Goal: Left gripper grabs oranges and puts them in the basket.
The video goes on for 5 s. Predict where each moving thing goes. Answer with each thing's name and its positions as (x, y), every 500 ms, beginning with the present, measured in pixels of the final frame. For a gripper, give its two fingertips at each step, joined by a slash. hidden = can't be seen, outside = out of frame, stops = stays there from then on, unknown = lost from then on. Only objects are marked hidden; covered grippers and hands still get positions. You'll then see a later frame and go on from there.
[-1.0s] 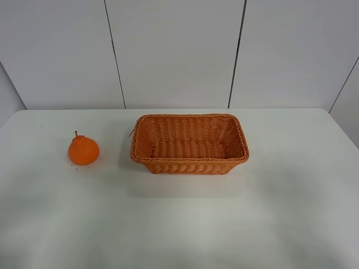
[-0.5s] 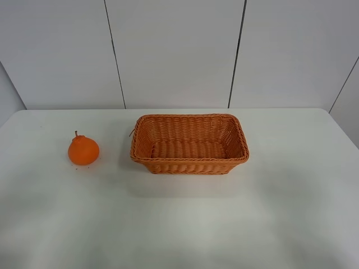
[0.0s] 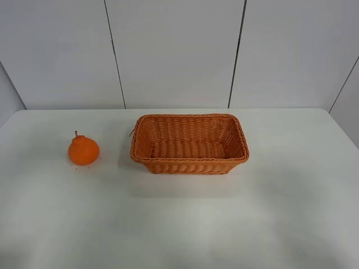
orange with stem: (84, 150) (84, 150) (84, 150) (83, 151) (82, 152) (80, 153) (72, 119) (96, 116) (137, 129) (178, 143) (185, 147)
black left gripper: outside (5, 117)/(44, 115) (45, 124)/(74, 122) (61, 135)/(86, 134) (65, 140)/(85, 142) (69, 146)/(85, 151) (58, 111)/(75, 117) (83, 108)/(99, 114) (126, 121)/(140, 128) (169, 135)/(180, 141) (170, 136)/(189, 145)

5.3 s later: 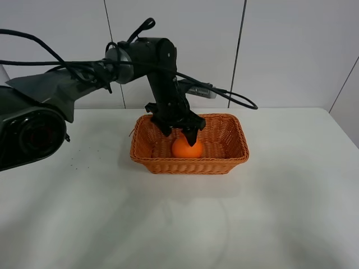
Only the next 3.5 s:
black left gripper: (167, 136)/(192, 146) (156, 106)/(182, 114) (89, 95)/(114, 96) (61, 98)/(88, 96) (24, 107)/(51, 105) (0, 114)/(26, 112) outside outside

